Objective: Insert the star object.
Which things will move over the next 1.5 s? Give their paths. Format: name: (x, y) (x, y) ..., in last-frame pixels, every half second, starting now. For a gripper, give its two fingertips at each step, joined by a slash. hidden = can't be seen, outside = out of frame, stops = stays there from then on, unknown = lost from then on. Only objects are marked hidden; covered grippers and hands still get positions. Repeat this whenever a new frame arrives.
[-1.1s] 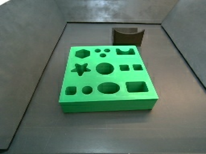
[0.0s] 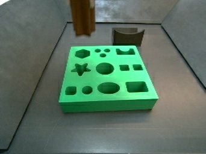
brown star peg: (82, 10) (82, 32) (83, 49) (79, 54)
robot gripper: (69, 5)/(92, 8) (69, 31)/(91, 33) (72, 47)/(91, 51) (71, 50)/(85, 57)

